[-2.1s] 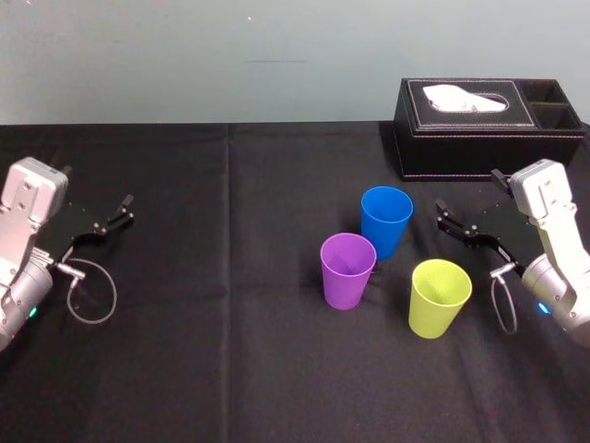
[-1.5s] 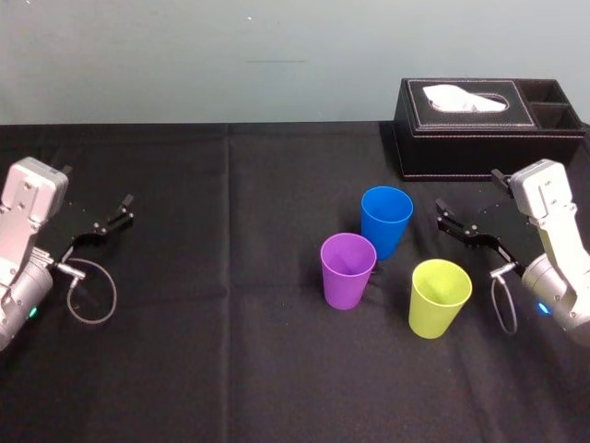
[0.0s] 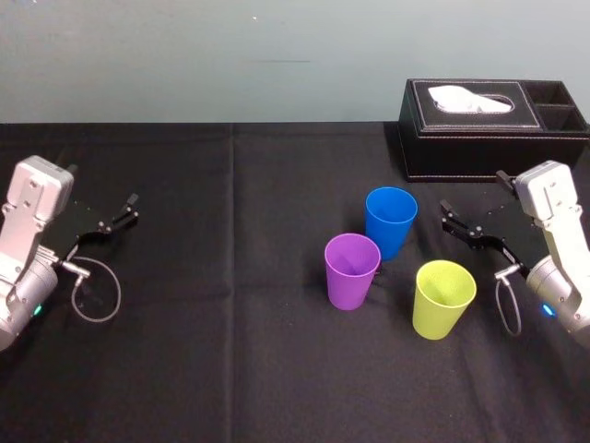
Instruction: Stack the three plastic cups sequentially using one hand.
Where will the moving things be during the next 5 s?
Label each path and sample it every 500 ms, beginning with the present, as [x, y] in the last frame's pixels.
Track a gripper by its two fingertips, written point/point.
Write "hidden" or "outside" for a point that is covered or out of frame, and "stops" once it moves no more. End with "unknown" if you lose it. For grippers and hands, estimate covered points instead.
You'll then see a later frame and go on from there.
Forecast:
robot's right gripper: [443, 202]/[494, 176] [436, 195]/[488, 168] [454, 194]/[510, 168] [474, 249]/[530, 223] [472, 311]/[524, 282] [439, 333]/[489, 302] [417, 318]/[467, 287] [417, 311]/[468, 282] [413, 302]/[464, 276] [410, 296]/[461, 272] [414, 293]/[454, 274]

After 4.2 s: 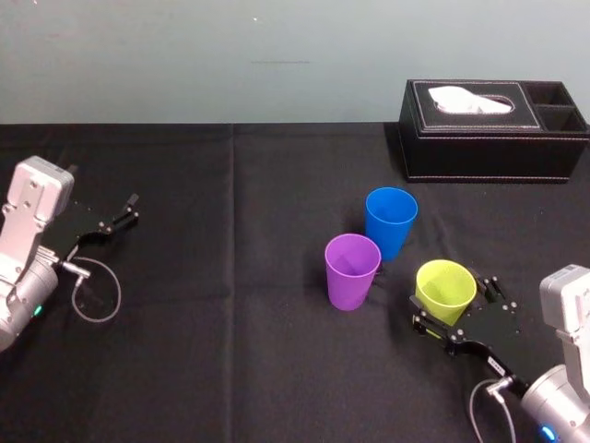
lime green plastic cup: [443, 298] [443, 299] [448, 288] [452, 261] [444, 206] [420, 183] [404, 172] [401, 180] [398, 188] [396, 195] [395, 202]
robot's right gripper: [410, 298]/[461, 273] [411, 296]/[459, 272] [415, 292]/[454, 274] [424, 259]/[463, 240] [416, 198]/[453, 179] [386, 165]/[421, 145] [379, 162]/[414, 144] [376, 169]/[410, 150] [373, 180]/[406, 162] [371, 195]/[404, 177] [372, 201]/[404, 183]

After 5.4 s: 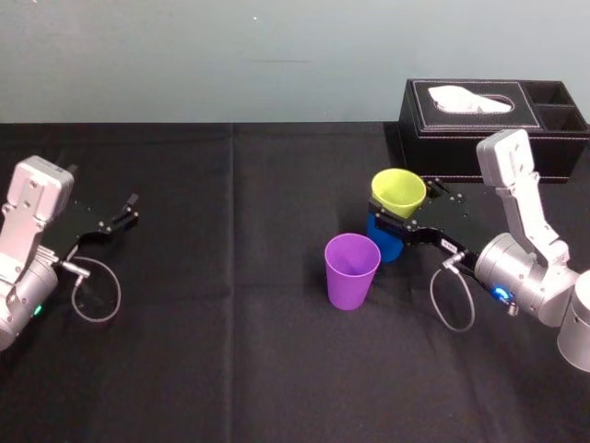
lime green plastic cup: [395, 207] [392, 210] [389, 214] [387, 217] [388, 218] stops
robot's right gripper: [370, 202]/[407, 182] [367, 204]/[412, 180] [370, 194]/[415, 165] [383, 248]/[427, 209] [376, 307]/[417, 265] [360, 306]/[401, 270] [344, 300]/[384, 265] [331, 284]/[371, 250] [317, 276]/[357, 241] stops

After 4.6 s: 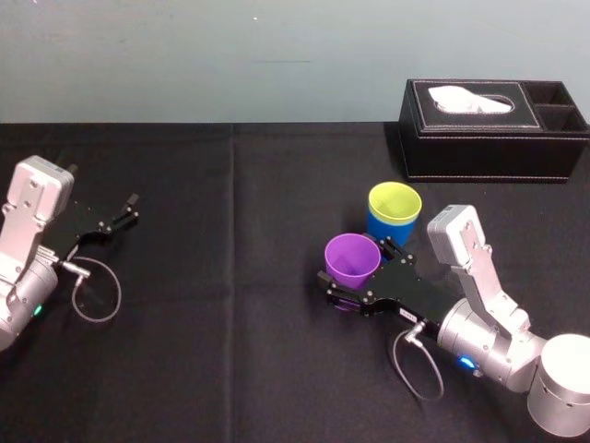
purple plastic cup: [352, 271] [352, 271] [355, 258] [361, 226] [370, 197] [387, 176] [396, 172] [398, 179] [396, 190] [395, 199] [395, 200]
robot's right gripper: [318, 274]/[359, 241] [321, 271]/[355, 243] [325, 267]/[355, 242] [330, 243]/[361, 216] [339, 189]/[372, 162] [359, 160]/[393, 138] [368, 166]/[402, 144] [370, 172]/[403, 151] [369, 184]/[401, 164] [368, 194]/[400, 174] [368, 194]/[401, 174]

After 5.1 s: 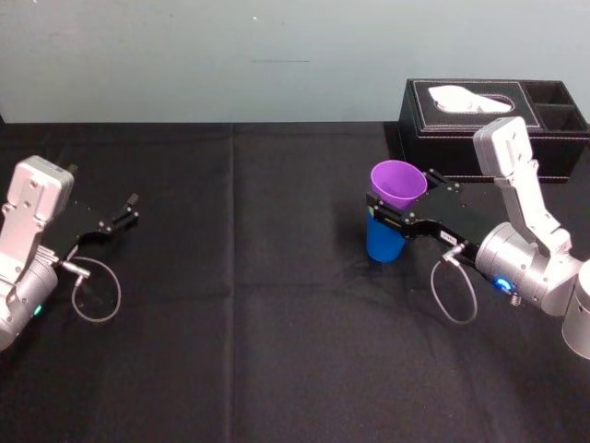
purple plastic cup: [395, 199] [393, 211] [391, 211] [389, 211] [388, 210] [389, 211] stops
robot's right gripper: [368, 194]/[401, 174] [364, 197]/[407, 170] [366, 190]/[411, 163] [390, 177]/[440, 156] [453, 183]/[512, 172] [461, 217]/[519, 207] stops

